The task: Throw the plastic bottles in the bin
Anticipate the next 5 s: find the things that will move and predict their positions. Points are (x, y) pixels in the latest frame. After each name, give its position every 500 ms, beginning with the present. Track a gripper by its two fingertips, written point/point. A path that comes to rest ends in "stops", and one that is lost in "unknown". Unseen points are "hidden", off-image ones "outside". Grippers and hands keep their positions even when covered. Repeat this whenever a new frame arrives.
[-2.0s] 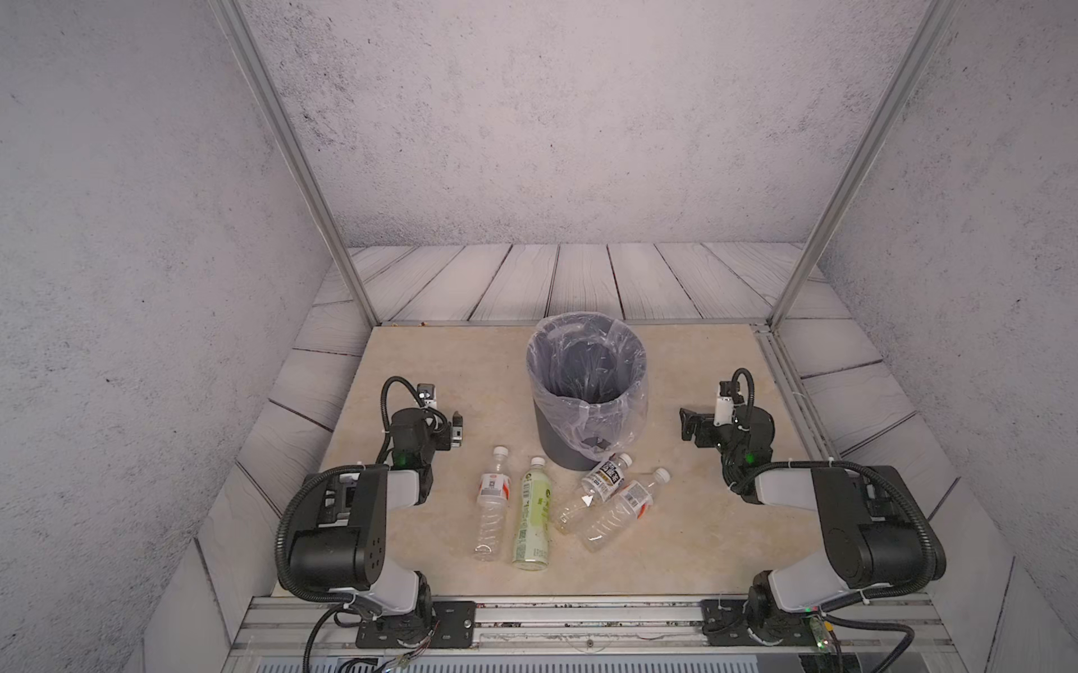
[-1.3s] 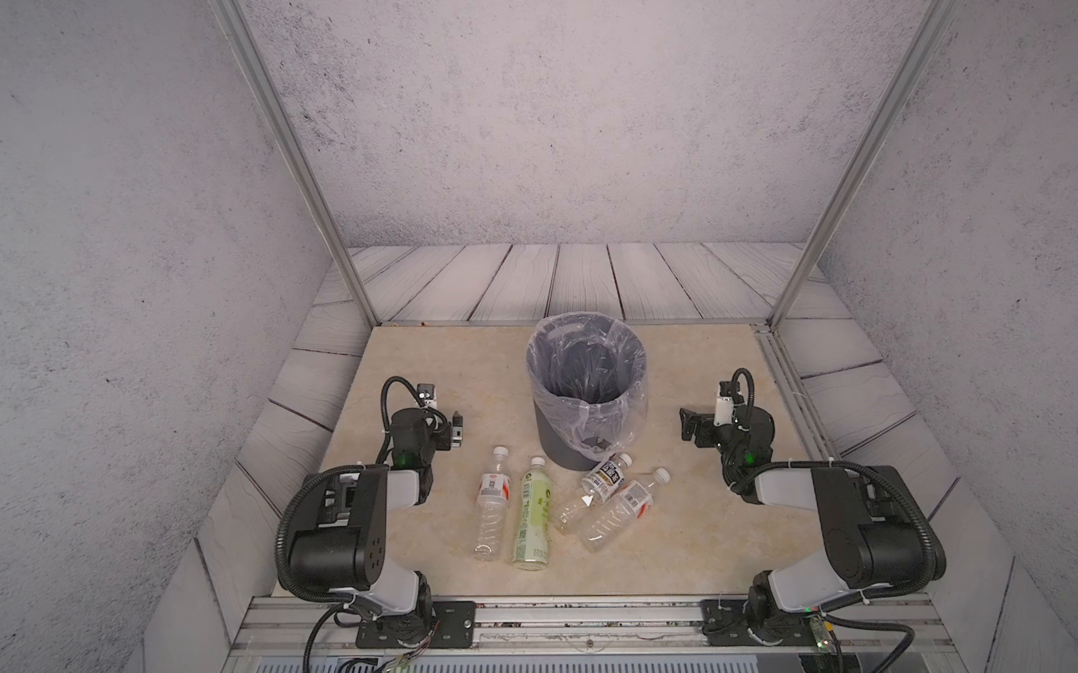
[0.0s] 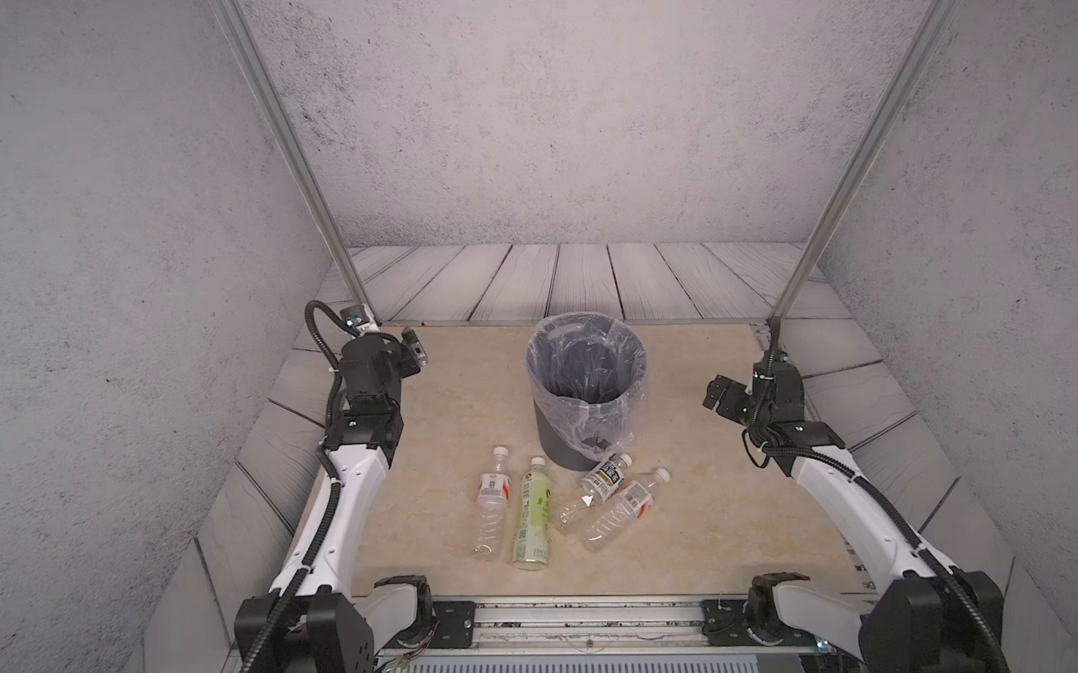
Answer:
clear bottle with red-white label: (625, 510) (625, 510) (625, 510) (625, 510) (629, 515) (649, 526) (672, 532) (683, 537) (692, 509) (734, 371) hidden
left gripper: (413, 330)/(357, 333) (451, 364)/(397, 365) (476, 386)/(423, 385) stops
right gripper: (711, 384)/(761, 390) (682, 449)/(732, 460) (649, 496)/(694, 508) (624, 494)/(665, 513) (618, 496)/(656, 515) (638, 504)/(671, 516) (657, 510)/(691, 517) (665, 524)/(700, 528) (673, 501)/(709, 505) (706, 376)/(754, 380) (610, 364)/(655, 358)

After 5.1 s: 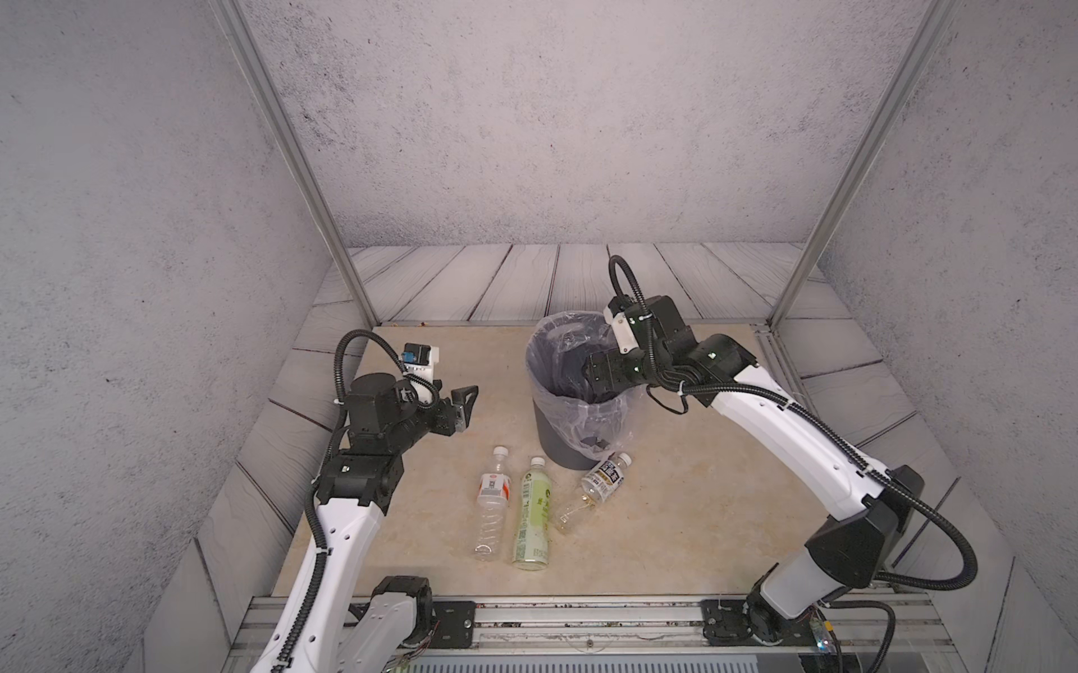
clear bottle with dark blue label: (593, 491) (594, 493) (593, 491) (593, 491) (593, 491) (591, 491) (591, 496) (633, 508) (649, 503) (660, 500) (692, 462)
right gripper: (584, 367)/(628, 358) (667, 380)/(729, 382) (653, 471)/(705, 474) (617, 490)/(661, 500) (586, 481)/(625, 503) (576, 483)/(613, 503) (578, 491)/(613, 503) (615, 510)/(650, 506) (625, 503)/(662, 498) (639, 502)/(675, 497) (670, 465)/(711, 464)

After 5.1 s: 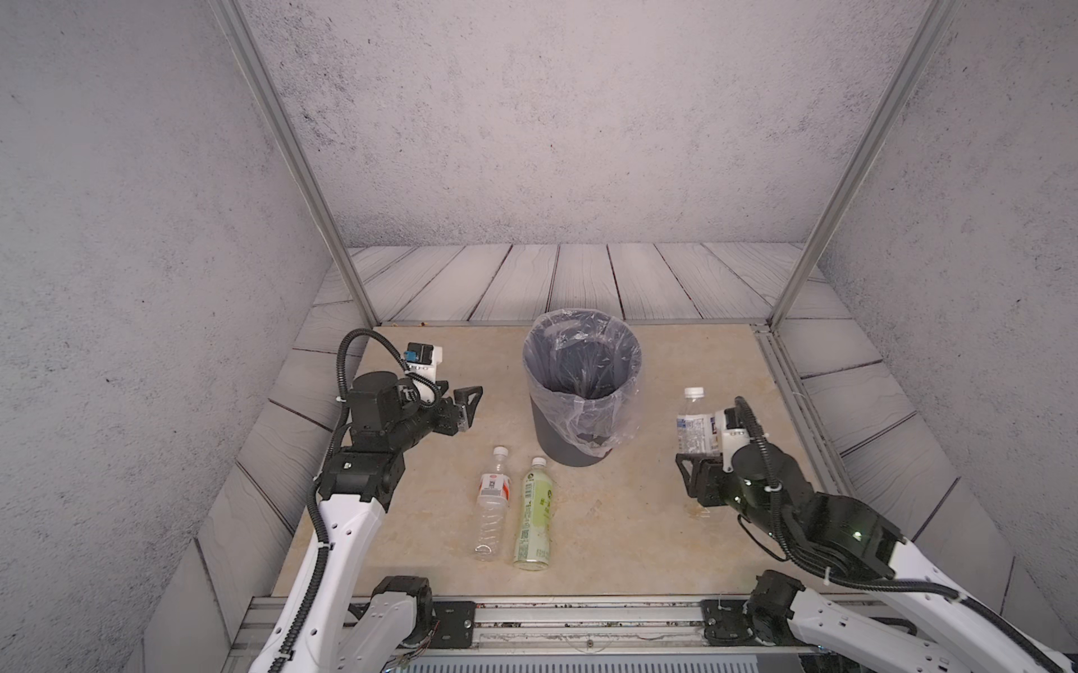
clear bottle with dark blue label: (699, 453) (646, 422) (584, 397) (559, 387) stops
left gripper: (482, 387)/(428, 385) (480, 388)/(426, 386) (479, 388)/(425, 387) (481, 409)/(426, 407) (485, 442)/(428, 441) (507, 480)/(453, 471) (536, 510)/(487, 496) (544, 505)/(496, 490) (549, 505)/(504, 491) (551, 508)/(512, 495) (550, 514)/(517, 500)
right gripper: (677, 456)/(719, 456) (679, 412)/(731, 413) (678, 371)/(738, 374) (670, 393)/(730, 394) (657, 456)/(711, 454) (660, 461)/(711, 453) stops

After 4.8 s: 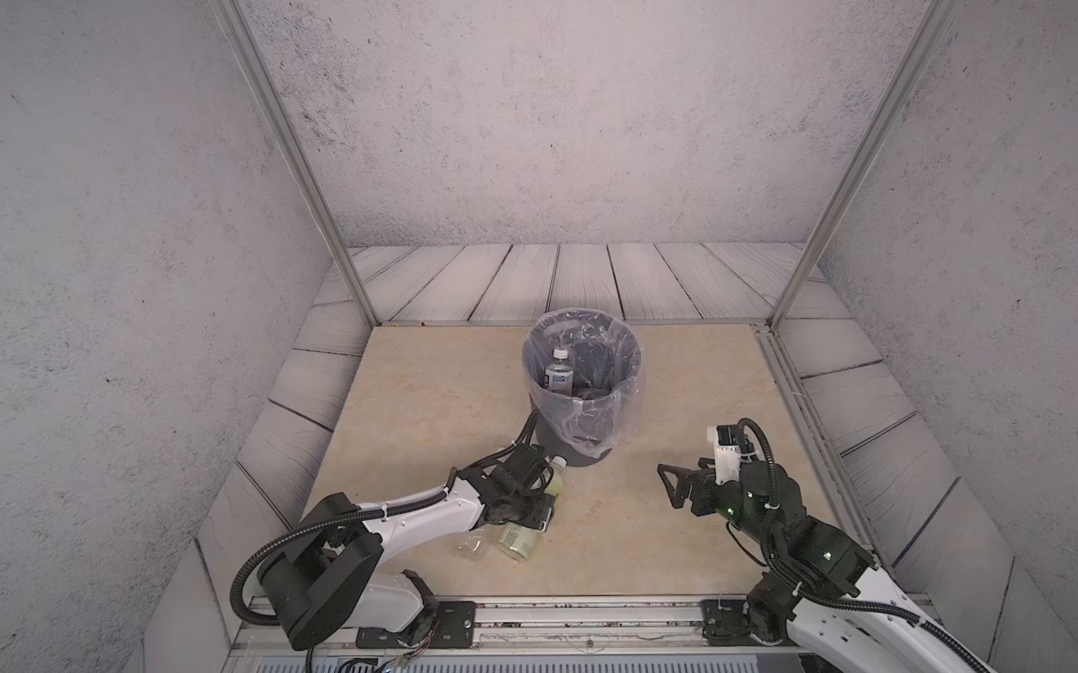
green-labelled bottle: (534, 510) (534, 509) (527, 495) (500, 474) (499, 416) (554, 318) hidden hidden hidden hidden hidden
left gripper: (551, 513)/(515, 500) (547, 514)/(518, 500) (542, 496)/(512, 485) (517, 476)/(483, 468) (517, 422)/(481, 414) (566, 333)/(535, 325) (531, 318)/(461, 315) (480, 422)/(424, 426) (486, 480)/(433, 476) (497, 494)/(445, 488) (507, 501)/(457, 494)
right gripper: (659, 466)/(706, 458) (659, 466)/(706, 458) (659, 463)/(706, 456) (653, 464)/(702, 458) (651, 462)/(700, 455) (649, 460)/(698, 451) (647, 458)/(696, 449) stops

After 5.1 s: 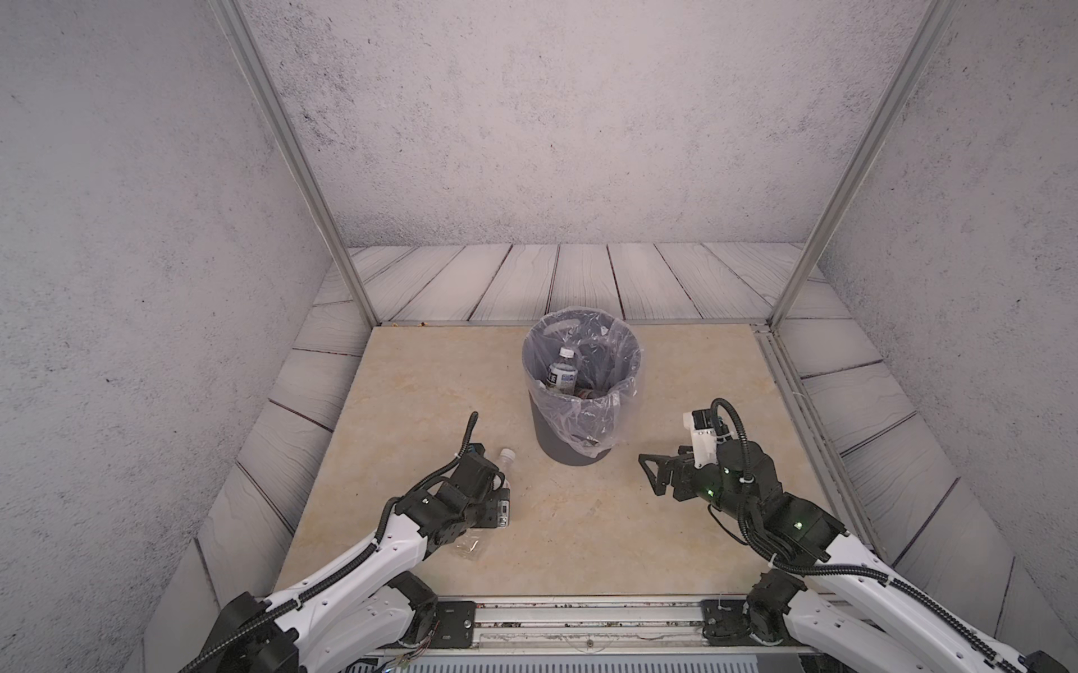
clear bottle with red-white label: (485, 505) (488, 505) (489, 501) (478, 468) (450, 411) (506, 366) (592, 355) (594, 364) (584, 363) stops
left gripper: (509, 501)/(458, 495) (511, 504)/(467, 496) (506, 500)/(473, 494) (494, 469)/(461, 465) (471, 414)/(429, 414) (517, 355)/(467, 352) (546, 322)/(488, 320) (475, 359)/(412, 368) (451, 413)/(394, 427) stops
right gripper: (638, 456)/(687, 448) (637, 458)/(686, 449) (636, 458)/(685, 449) (635, 458)/(684, 449) (635, 457)/(684, 449) (640, 454)/(688, 445) (641, 451)/(689, 442) (638, 445)/(688, 439) (657, 435)/(709, 435) (691, 425)/(748, 433) (697, 420)/(750, 427)

